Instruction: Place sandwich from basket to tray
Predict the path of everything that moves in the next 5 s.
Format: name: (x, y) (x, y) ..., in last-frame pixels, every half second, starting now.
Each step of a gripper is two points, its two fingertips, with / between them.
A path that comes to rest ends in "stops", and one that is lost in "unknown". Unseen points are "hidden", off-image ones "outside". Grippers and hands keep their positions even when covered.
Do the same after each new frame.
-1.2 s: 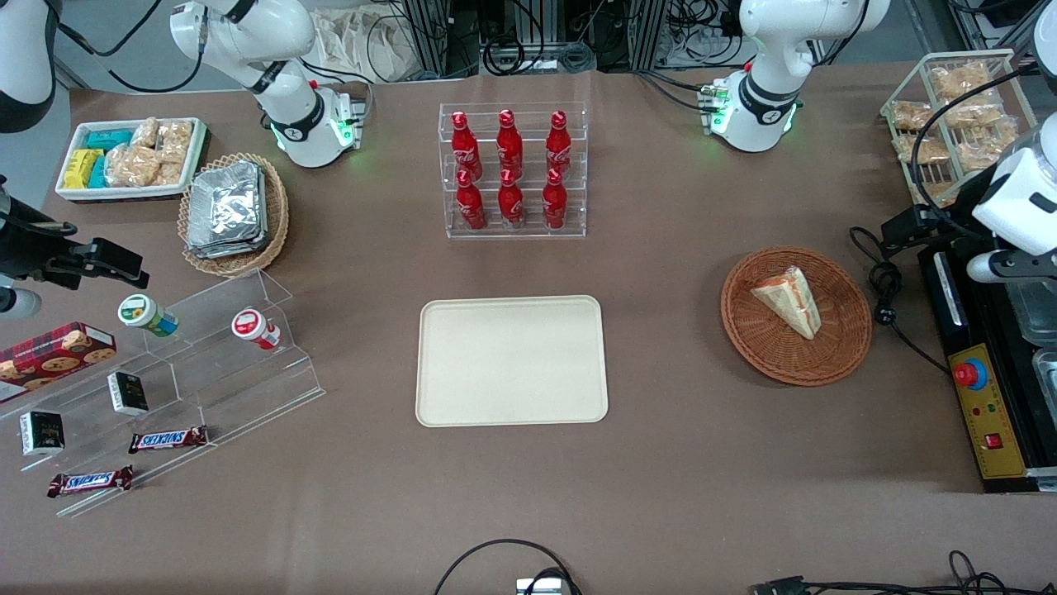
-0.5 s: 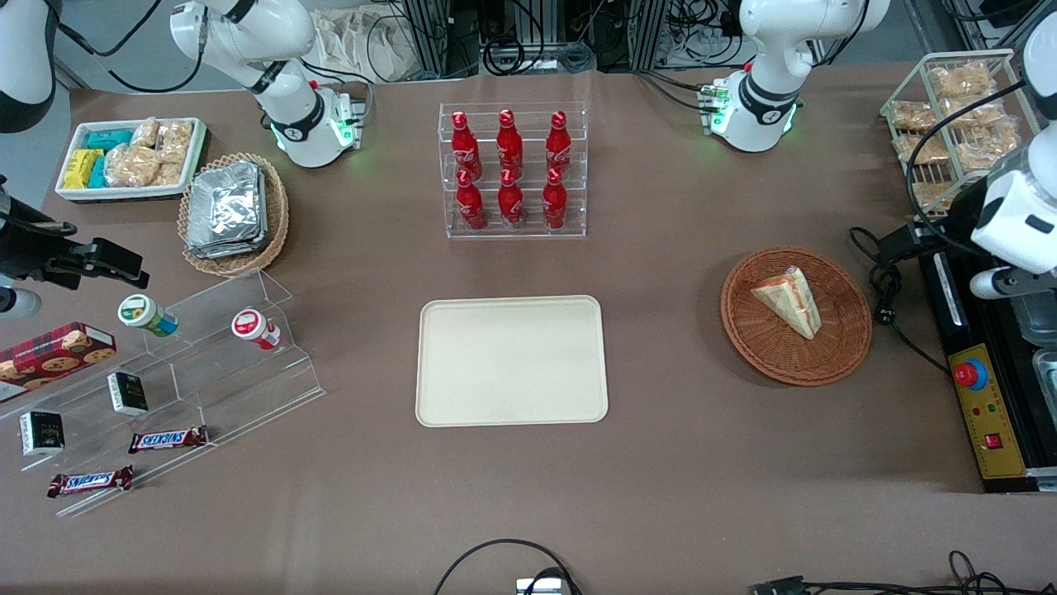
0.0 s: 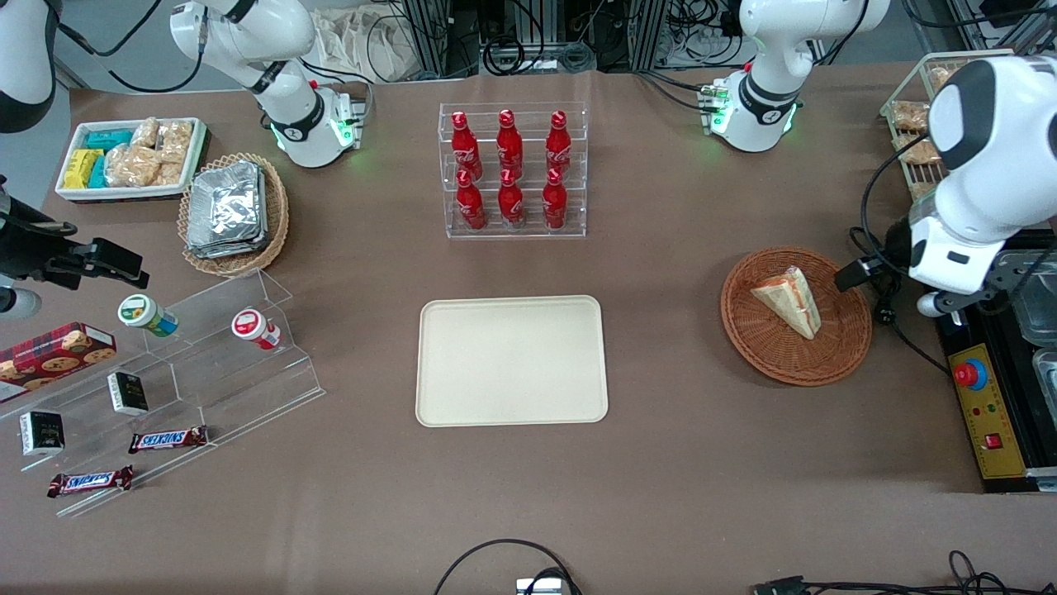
triangular sandwich: (789, 301) (789, 301) (789, 301) (789, 301) (789, 301) (789, 302) (798, 300) (794, 303) (755, 311) (700, 319) (661, 334)
gripper: (840, 286)/(889, 264) (812, 290)/(851, 264) (793, 293)/(826, 267) (782, 299)/(812, 274) (776, 304)/(804, 280) (782, 300)/(794, 290) (798, 288)/(809, 281) (787, 286)/(803, 282) (758, 287)/(776, 288) (692, 293)/(710, 294) (652, 312)/(669, 313)

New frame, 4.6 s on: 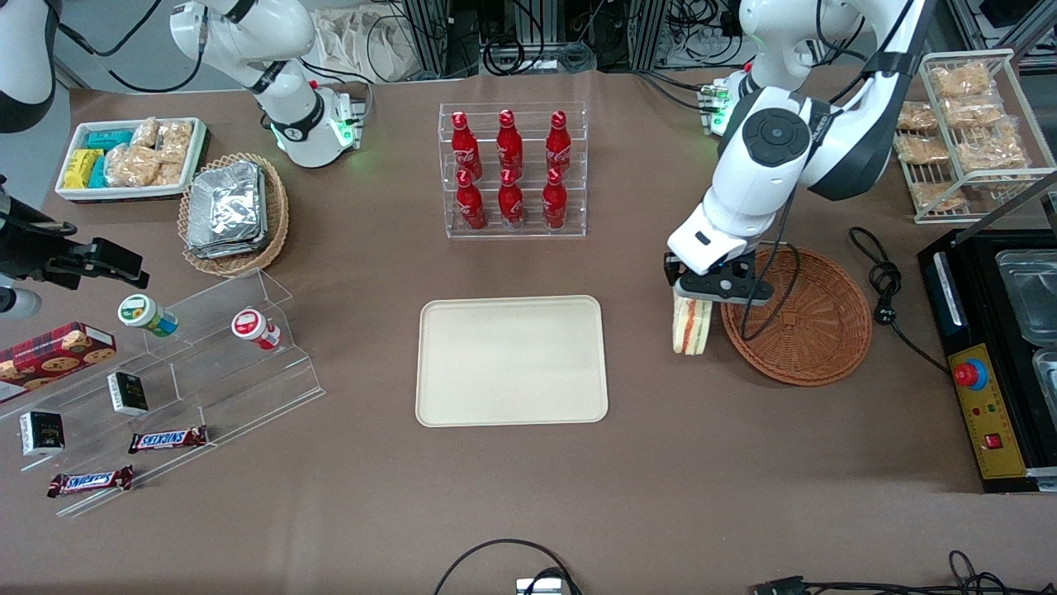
triangular sandwich: (690, 321) (655, 337) (619, 353) (589, 365) (577, 363) stops
gripper: (685, 295)/(703, 297) (643, 316)/(660, 317) (606, 339)/(622, 339) (578, 345)/(593, 345) (565, 348)/(581, 348) (557, 348)/(581, 347) (548, 350)/(592, 349) (572, 374)/(621, 367) (642, 387)/(696, 369) (757, 387)/(814, 362) (834, 358)/(897, 337)

